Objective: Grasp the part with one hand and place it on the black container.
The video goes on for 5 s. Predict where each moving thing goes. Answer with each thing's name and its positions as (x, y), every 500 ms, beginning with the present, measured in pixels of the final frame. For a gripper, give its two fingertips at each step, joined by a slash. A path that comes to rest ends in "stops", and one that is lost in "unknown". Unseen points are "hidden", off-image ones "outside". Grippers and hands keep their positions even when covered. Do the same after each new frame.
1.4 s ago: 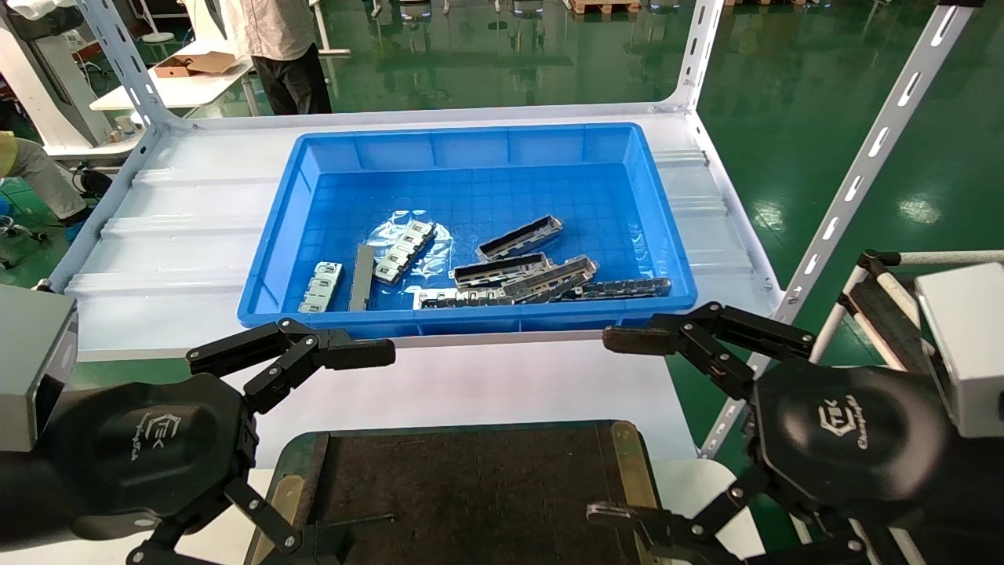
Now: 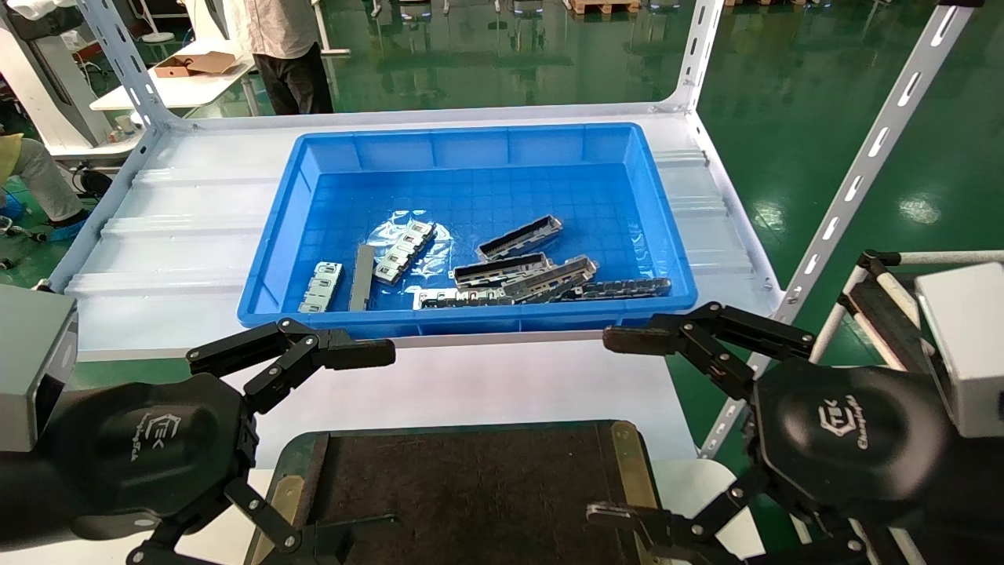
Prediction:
robot's left gripper: (383, 501)/(381, 365) (383, 501)/(381, 365) (390, 484)/(385, 354) (443, 397)/(421, 300) (500, 284)/(464, 222) (522, 234)/(481, 187) (521, 239)/(480, 199) (510, 243)/(469, 206) (507, 249)/(470, 217) (503, 250)/(480, 230) (495, 243)/(488, 237)
robot's right gripper: (655, 498)/(656, 361) (655, 498)/(656, 361) (655, 498)/(656, 361) (655, 498)/(656, 361) (655, 498)/(656, 361) (655, 498)/(656, 361) (655, 498)/(656, 361) (654, 498)/(656, 361) (648, 488)/(650, 367) (634, 460)/(637, 386) (628, 433)/(629, 407)

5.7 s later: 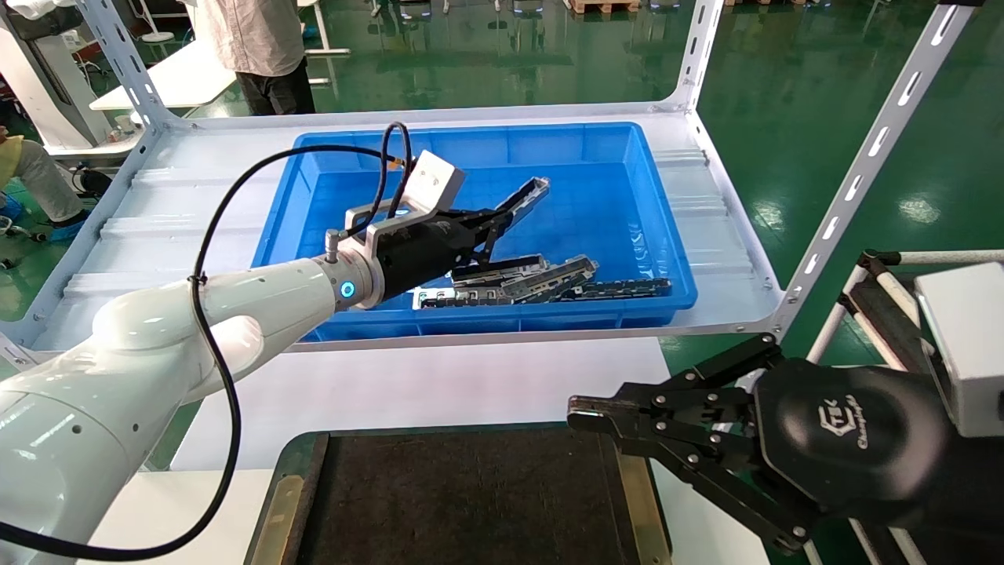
silver metal channel part: (513, 207) (534, 178) (563, 210) (558, 329) (553, 448) (542, 539) (507, 516) (501, 505) (495, 493) (489, 482) (488, 484)
robot's left gripper: (501, 214)/(499, 212) (516, 187)/(514, 185) (528, 231)/(526, 228) (528, 348)/(526, 344) (529, 497)/(528, 492) (507, 558)/(505, 555) (496, 528)/(494, 526) (493, 500)/(490, 499) (488, 491)/(485, 491) (488, 495)/(486, 495) (487, 502)/(484, 502)

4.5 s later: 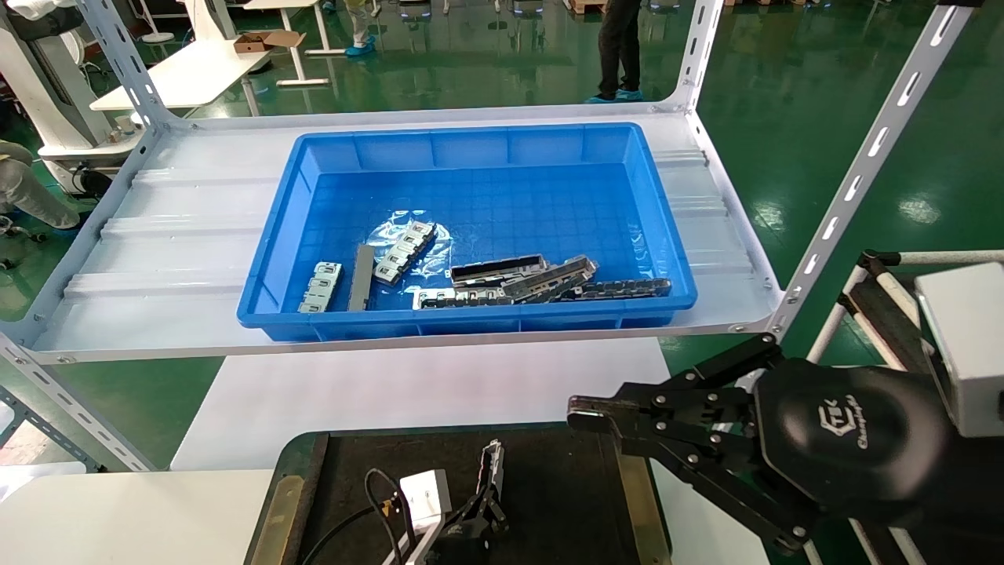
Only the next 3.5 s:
robot's left gripper: (488, 495)/(486, 495) (487, 502)/(484, 502) (499, 498)/(489, 499) (532, 488)/(502, 491) (560, 515)/(513, 505) (554, 546)/(506, 510) outside/(494, 514) outside/(479, 536)
robot's right gripper: (627, 423)/(627, 416) (627, 423)/(627, 416) (627, 428)/(628, 412) (631, 452)/(634, 391) (644, 482)/(647, 371) (654, 497)/(655, 362) stops

